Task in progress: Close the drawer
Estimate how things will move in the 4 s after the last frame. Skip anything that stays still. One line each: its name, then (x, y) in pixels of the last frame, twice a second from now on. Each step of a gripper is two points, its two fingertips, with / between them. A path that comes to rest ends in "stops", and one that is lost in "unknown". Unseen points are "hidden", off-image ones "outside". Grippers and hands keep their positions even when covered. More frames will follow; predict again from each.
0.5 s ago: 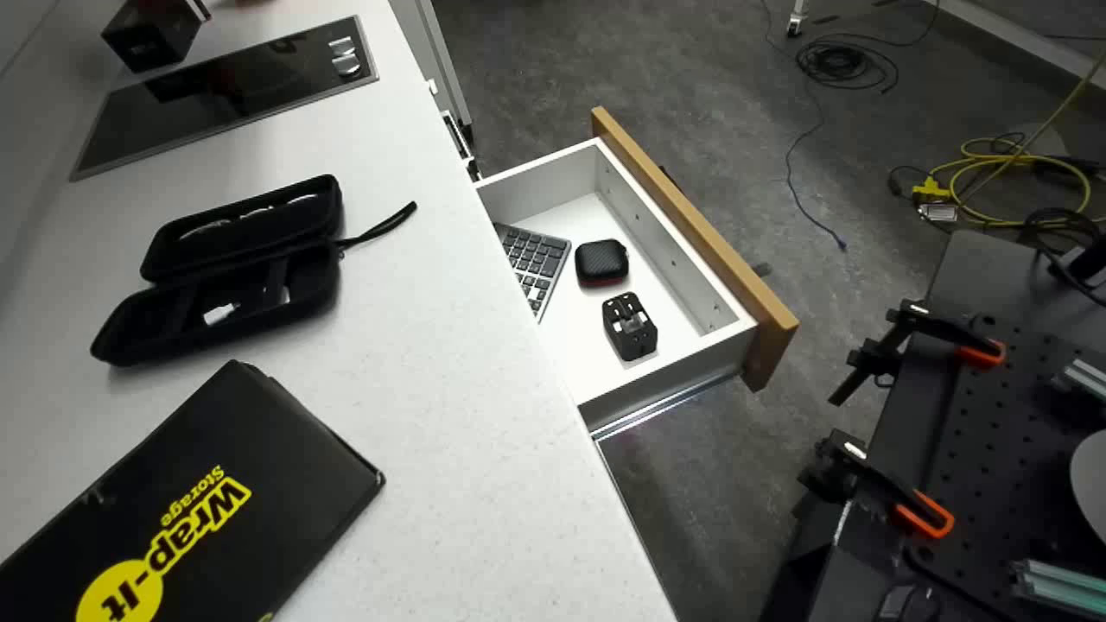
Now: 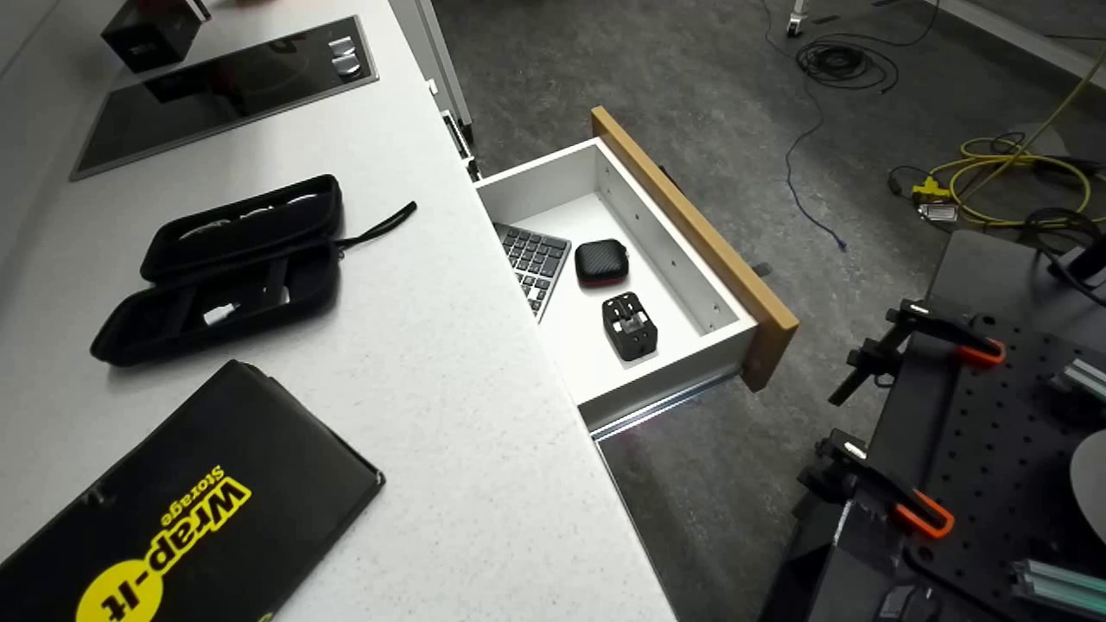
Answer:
white drawer with wooden front: (619, 276) (619, 276) (619, 276) (619, 276) (619, 276) (610, 280) (581, 292) (547, 306) (537, 310)
black earbud case: (601, 261) (601, 261) (601, 261) (601, 261) (601, 261) (593, 264) (566, 275) (532, 289) (523, 293)
black travel adapter: (629, 327) (629, 327) (629, 327) (629, 327) (629, 327) (620, 330) (589, 343) (552, 360) (541, 364)
grey keyboard: (517, 268) (517, 268) (517, 268) (517, 268) (517, 268) (509, 271) (491, 278) hidden hidden
black robot gripper: outside outside outside (761, 132)/(802, 93) (724, 175)/(772, 142) (675, 203)/(725, 180) (626, 210)/(676, 198) (596, 227)/(644, 206) (585, 234)/(635, 215)

